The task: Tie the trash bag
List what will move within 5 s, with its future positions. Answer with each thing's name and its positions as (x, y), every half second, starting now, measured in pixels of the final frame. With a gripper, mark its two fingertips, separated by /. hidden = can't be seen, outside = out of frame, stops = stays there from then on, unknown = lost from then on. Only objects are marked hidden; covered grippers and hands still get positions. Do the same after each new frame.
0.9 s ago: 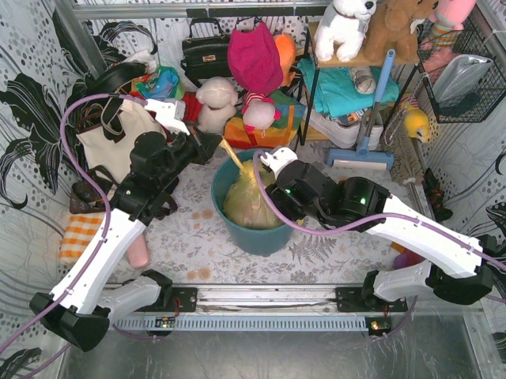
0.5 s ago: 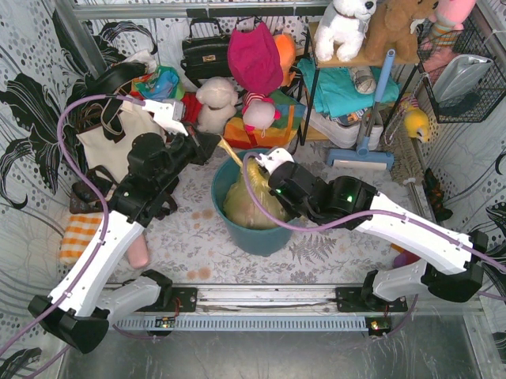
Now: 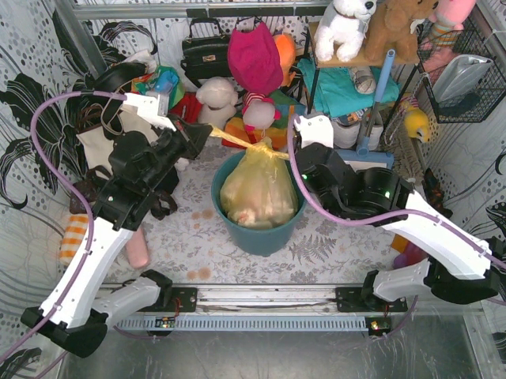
yellow trash bag: (259, 188) (259, 195) stops
robot's left gripper: (209, 125)/(209, 125) (205, 153)/(205, 153) (196, 142)/(196, 142) (200, 157)/(200, 157) (189, 142)/(189, 142) (197, 164)/(197, 164) (210, 121)/(210, 121) (237, 98)/(237, 98) (241, 133)/(242, 134) (203, 103)/(219, 108) (149, 144)/(177, 133)
robot's right gripper: (308, 163)/(308, 163) (319, 184)/(319, 184) (319, 173)/(319, 173) (321, 186)/(321, 186) (321, 169)/(321, 169) (322, 191)/(322, 191) (297, 146)/(297, 146) (250, 110)/(250, 110) (251, 154)/(252, 153) (269, 127)/(293, 115) (347, 126)/(379, 126)

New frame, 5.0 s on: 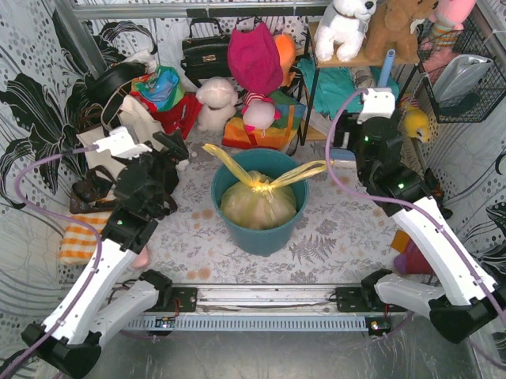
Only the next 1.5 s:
robot's left gripper: (149, 141)/(178, 130) (144, 192)/(170, 178) (145, 194)/(170, 183) (160, 181)/(186, 176)
robot's right gripper: (344, 123)/(376, 123) (369, 188)/(396, 197) (367, 195)/(393, 204) (355, 185)/(382, 187)

